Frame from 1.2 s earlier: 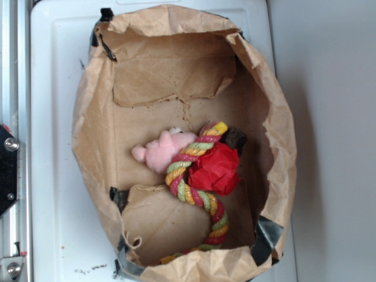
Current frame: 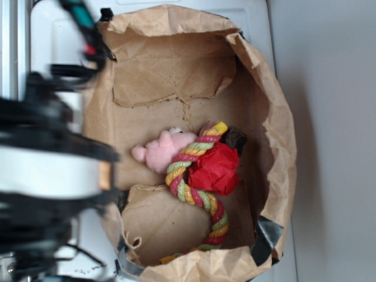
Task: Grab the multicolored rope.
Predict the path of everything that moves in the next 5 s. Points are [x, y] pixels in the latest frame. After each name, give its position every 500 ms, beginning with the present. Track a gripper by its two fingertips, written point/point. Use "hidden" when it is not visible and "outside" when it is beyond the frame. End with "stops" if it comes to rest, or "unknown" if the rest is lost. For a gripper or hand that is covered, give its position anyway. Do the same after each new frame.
black robot gripper: [62, 112]/[53, 235] [176, 139]/[134, 236] [232, 162]/[165, 229] [245, 169]/[176, 223] [253, 173]/[182, 220] [254, 173]/[184, 218] [254, 172]/[184, 216] [245, 169]/[170, 211] [235, 167]/[150, 209] [233, 170]/[150, 206] [235, 185]/[153, 214]

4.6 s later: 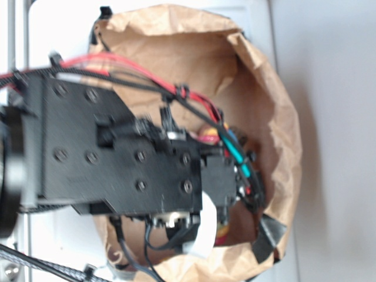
multicolored rope: [197, 193] [197, 193] [197, 194] [197, 195] [196, 193] [196, 192] [196, 192] [195, 187] [194, 182] [198, 172] [206, 164]
black robot gripper: [232, 170]/[150, 206] [236, 187]/[156, 216] [239, 197]/[170, 221] [239, 207]/[185, 225] [228, 211]/[199, 221] [222, 212]/[206, 220] [222, 211]/[206, 219] [217, 203]/[199, 210] [215, 193]/[195, 201] [218, 180]/[195, 189] [227, 170]/[201, 180]

